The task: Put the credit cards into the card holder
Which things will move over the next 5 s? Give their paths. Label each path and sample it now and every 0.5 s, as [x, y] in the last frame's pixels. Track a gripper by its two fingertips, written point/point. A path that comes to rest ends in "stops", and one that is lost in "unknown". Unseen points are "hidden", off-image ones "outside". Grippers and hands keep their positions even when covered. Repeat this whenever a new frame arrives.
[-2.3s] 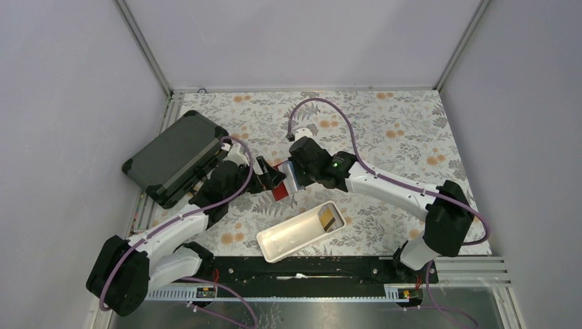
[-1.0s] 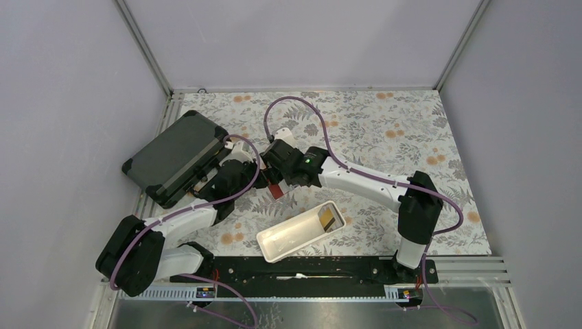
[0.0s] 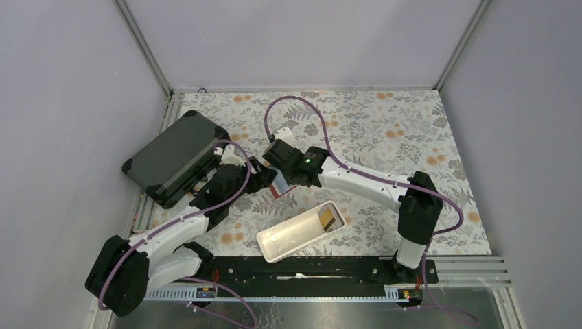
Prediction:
red card holder with blue sleeves: [283, 180] [282, 180] [284, 181] [289, 179] [293, 183] stops
robot's left gripper: [261, 176]/[275, 171] [264, 177]/[271, 174] [269, 179]/[270, 178] [273, 177]/[274, 177] [274, 182]/[274, 182] [275, 180]/[276, 179] [267, 177]/[276, 176] [274, 162]/[288, 161] [282, 170]/[292, 167] [279, 182]/[288, 179] [276, 185]/[287, 182]
robot's right gripper: [295, 173]/[295, 173] [294, 174]/[294, 174] [295, 176]/[295, 176] [300, 174]/[301, 174] [307, 169]/[317, 166] [296, 177]/[300, 176] [298, 185]/[302, 184] [298, 184]/[302, 183] [298, 184]/[302, 183] [300, 182]/[306, 181] [319, 191]/[327, 189]

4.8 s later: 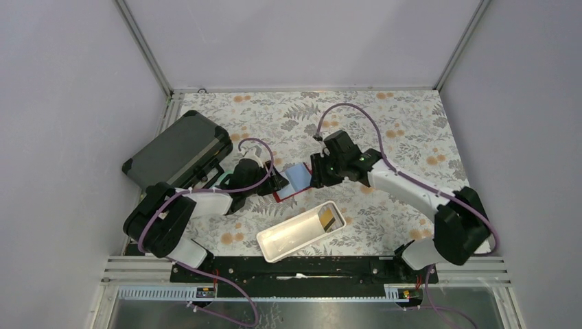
gold credit card with black stripe: [327, 218] [327, 218] [327, 218] [326, 212] [324, 205] [319, 202] [298, 219] [293, 224] [292, 217] [288, 195] [290, 182]
robot's left gripper: [277, 185]/[287, 181] [273, 184]/[286, 182] [269, 179]/[285, 177] [266, 179]/[283, 177] [265, 178]/[282, 177] [272, 172]/[288, 176] [292, 199]/[297, 208] [295, 215]/[295, 218] [295, 213]/[295, 214] [284, 184]/[284, 184] [282, 181]/[282, 181]
robot's right gripper: [311, 185]/[320, 183] [332, 208]/[341, 207] [333, 214]/[341, 213] [330, 217]/[335, 216] [332, 217]/[332, 217] [324, 195]/[324, 195] [305, 213]/[305, 213] [302, 217]/[302, 217] [295, 212]/[301, 204] [297, 198]/[303, 192] [291, 190]/[293, 189]

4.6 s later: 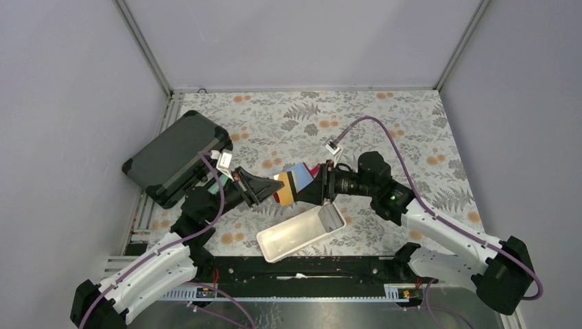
gold credit card with black stripe: [286, 188] [291, 180] [296, 172] [298, 169] [296, 172] [294, 176] [293, 179] stops
robot's left gripper: [283, 182]/[283, 182] [282, 180]/[282, 181] [266, 179]/[280, 176] [262, 190]/[279, 180] [263, 193]/[279, 184] [267, 187]/[281, 180] [269, 185]/[276, 182] stops
robot's right gripper: [294, 196]/[299, 192] [291, 189]/[291, 189] [296, 172]/[296, 172] [302, 170]/[302, 170] [298, 176]/[298, 176] [298, 177]/[298, 177] stops

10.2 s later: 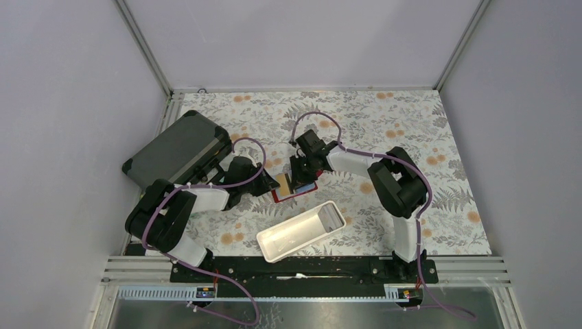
robot's left gripper: [275, 186]/[279, 184] [275, 186]/[279, 184] [275, 186]/[279, 184] [275, 187]/[278, 185] [276, 187]/[279, 185] [269, 186]/[279, 183] [255, 182]/[275, 178] [240, 139]/[265, 138] [228, 149]/[253, 146] stops
robot's right gripper: [292, 188]/[294, 188] [290, 186]/[295, 186] [288, 182]/[292, 182] [287, 183]/[291, 183] [286, 186]/[289, 185] [283, 178]/[292, 175] [305, 176]/[318, 171] [327, 204]/[348, 196] [325, 217]/[345, 208] stops

